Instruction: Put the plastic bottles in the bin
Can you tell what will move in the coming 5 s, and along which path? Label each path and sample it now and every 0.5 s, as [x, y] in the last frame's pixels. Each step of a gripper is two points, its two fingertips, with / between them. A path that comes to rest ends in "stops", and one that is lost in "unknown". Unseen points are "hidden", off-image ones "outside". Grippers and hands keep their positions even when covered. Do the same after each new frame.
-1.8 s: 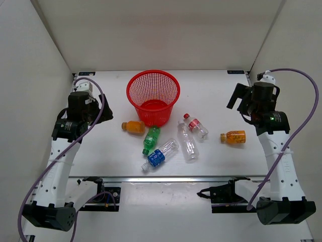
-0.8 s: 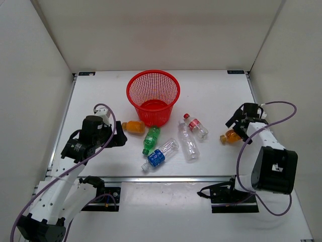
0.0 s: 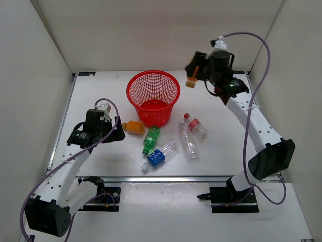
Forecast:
orange juice bottle: [194, 75] [154, 101] [151, 107] [152, 109] [153, 109] [153, 109] [153, 109] [154, 108] stops
orange juice bottle: [134, 127] [134, 127] [134, 127] [134, 128] [126, 122] [109, 94] [151, 76] [155, 98] [155, 102] [155, 102] [158, 101]
red-label bottle: [196, 126] [196, 126] [196, 126] [196, 126] [196, 126] [196, 126] [196, 126] [196, 126] [199, 119] [177, 75] [165, 73]
robot's left gripper: [108, 137]/[124, 135] [112, 139]/[125, 131] [123, 136]/[131, 123] [127, 135]/[133, 121] [135, 130]/[139, 120] [107, 105]/[115, 95] [144, 81]/[158, 79] [134, 86]/[151, 85] [111, 134]/[127, 130] [111, 138]/[126, 134] [115, 140]/[130, 136]
robot's right gripper: [188, 68]/[200, 69] [148, 84]/[165, 78] [165, 77]/[184, 72] [203, 80]/[224, 82] [226, 91]/[246, 98] [215, 113]/[234, 115] [199, 122]/[215, 118] [193, 126]/[207, 120] [195, 128]/[202, 124] [183, 73]/[193, 68] [152, 89]/[165, 81]

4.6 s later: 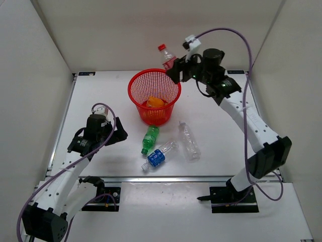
orange juice bottle: [155, 102] [159, 100] [162, 98] stops
red-label bottle: [170, 62] [163, 76] [156, 91] [154, 95] stops
green bottle: [150, 140] [150, 139] [150, 139] [151, 141] [141, 133] [132, 89] [154, 89] [151, 95] [150, 96] [150, 96] [147, 99]
clear unlabelled bottle: [190, 141] [189, 141] [189, 141] [187, 142] [188, 141] [187, 142] [188, 140] [190, 134] [200, 76] [156, 80] [157, 93]
robot's left gripper: [111, 139]/[127, 134] [117, 138]/[133, 135] [134, 134]/[149, 135] [143, 138]/[156, 140] [139, 141]/[150, 142] [130, 84]/[143, 85] [144, 81]/[160, 82] [127, 113]/[144, 116] [118, 144]/[133, 144] [120, 141]/[136, 142] [138, 142]/[152, 149]
robot's right gripper: [167, 72]/[177, 66] [152, 84]/[166, 75] [212, 99]/[230, 101] [231, 113]/[248, 120] [227, 114]/[243, 121] [207, 124]/[223, 126] [189, 137]/[205, 135] [187, 139]/[194, 136] [194, 78]/[205, 76] [153, 78]/[165, 72] [179, 78]/[198, 72]

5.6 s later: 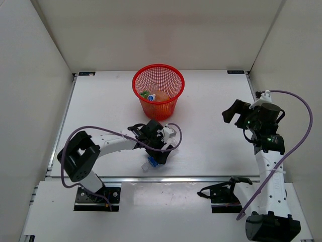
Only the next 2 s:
blue-label bottle: [161, 154] [166, 112] [154, 73] [162, 78] [169, 86]
robot's left gripper: [155, 152]/[165, 163] [161, 116]/[172, 123] [151, 56]/[163, 57] [153, 70]/[170, 70] [118, 113]/[134, 110]
robot's right gripper: [223, 113]/[241, 117] [224, 115]/[242, 120] [222, 114]/[240, 120] [224, 115]/[241, 121] [223, 126]/[241, 133]

